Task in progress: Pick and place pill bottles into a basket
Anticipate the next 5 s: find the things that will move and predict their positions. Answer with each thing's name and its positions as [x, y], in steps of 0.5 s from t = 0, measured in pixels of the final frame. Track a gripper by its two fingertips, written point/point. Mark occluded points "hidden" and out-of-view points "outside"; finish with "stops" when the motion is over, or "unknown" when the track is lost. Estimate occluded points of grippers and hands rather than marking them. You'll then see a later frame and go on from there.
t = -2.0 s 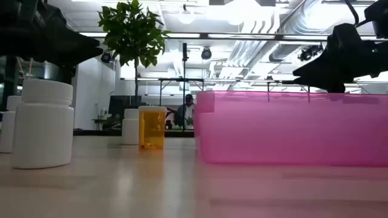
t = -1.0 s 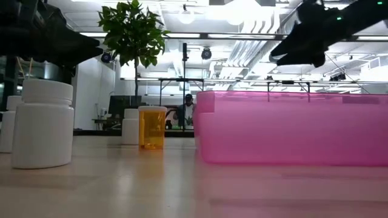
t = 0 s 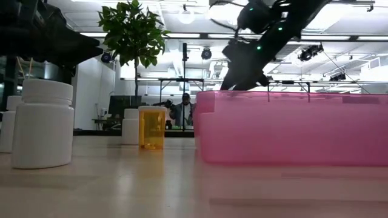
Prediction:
robot's right gripper: [222, 89]/[230, 93] [235, 107]/[237, 108] [243, 110]/[240, 111] [243, 122]/[240, 122] [242, 122]/[240, 122] [242, 122]/[240, 122] [242, 123]/[241, 122] [242, 122]/[242, 122] [236, 109]/[236, 109] [222, 91]/[223, 93] [225, 88]/[225, 91]

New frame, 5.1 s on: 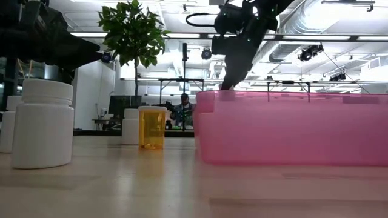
white pill bottle: [228, 103] [227, 94] [227, 85] [227, 76] [231, 65] [238, 58] [263, 63] [288, 68] [298, 69] [303, 70] [310, 90]
robot's right gripper: [224, 88]/[224, 90] [225, 88]/[224, 90] [225, 84]/[223, 87] [223, 58]/[220, 64] [227, 49]/[223, 56] [230, 45]/[226, 52] [248, 57]/[243, 63] [282, 58]/[277, 64] [301, 55]/[296, 62] [299, 61]/[294, 67] [303, 80]/[299, 85]

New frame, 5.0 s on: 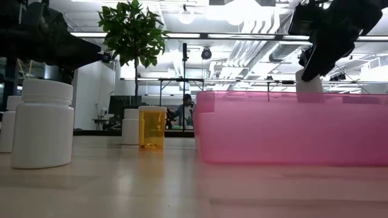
white pill bottle: [310, 90] [306, 91] [308, 106] hidden hidden hidden hidden hidden hidden hidden hidden
robot's right gripper: [303, 80]/[299, 85] [299, 79]/[296, 83] [300, 95]/[298, 100] [305, 102]/[302, 105] [302, 118]/[299, 119] [305, 119]/[301, 120] [307, 121]/[303, 122] [300, 111]/[295, 116] [277, 57]/[273, 72] [274, 23]/[270, 31] [297, 21]/[296, 21]

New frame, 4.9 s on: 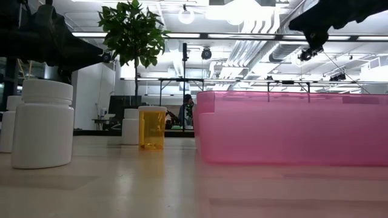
robot's left gripper: [104, 60]/[103, 51] [104, 60]/[103, 51] [104, 61]/[103, 52] [104, 61]/[103, 52] [104, 61]/[103, 52] [106, 53]/[102, 35] [110, 22]/[107, 9] [124, 25]/[122, 13] [135, 40]/[137, 28] [139, 54]/[141, 45] [140, 73]/[145, 64]
robot's right gripper: [292, 23]/[291, 25] [308, 34]/[307, 34] [304, 49]/[304, 49] stops

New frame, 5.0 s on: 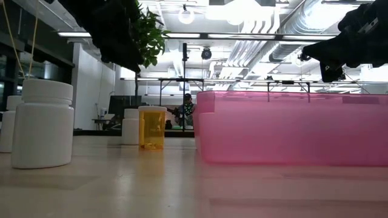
white pill bottle: [132, 127] [132, 127] [132, 127] [132, 127] [132, 127] [132, 127] [132, 127] [132, 127] [132, 126] [132, 126] [147, 108]
robot's left gripper: [140, 73]/[145, 64] [139, 95]/[144, 92] [137, 110]/[141, 112] [136, 116]/[140, 120] [137, 114]/[141, 120] [138, 115]/[139, 120] [138, 115]/[139, 120] [138, 116]/[138, 120] [138, 116]/[138, 119] [140, 115]/[140, 117] [152, 98]/[153, 99]

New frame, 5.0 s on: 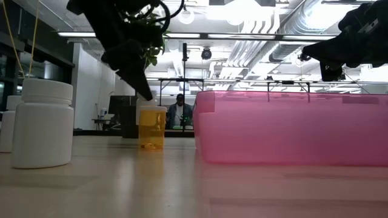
white pill bottle: [147, 108] [164, 84] [190, 61] [210, 38] [228, 51] [222, 73] [216, 94] hidden hidden hidden hidden
robot's left gripper: [152, 98]/[153, 99] [168, 76]/[169, 73] [190, 53]/[194, 46] [207, 31]/[212, 20] [224, 47]/[230, 36] [227, 77]/[234, 66] [215, 92]/[220, 84] [216, 102]/[221, 96] [215, 111]/[221, 106] [214, 111]/[221, 106] [218, 106]/[228, 98]

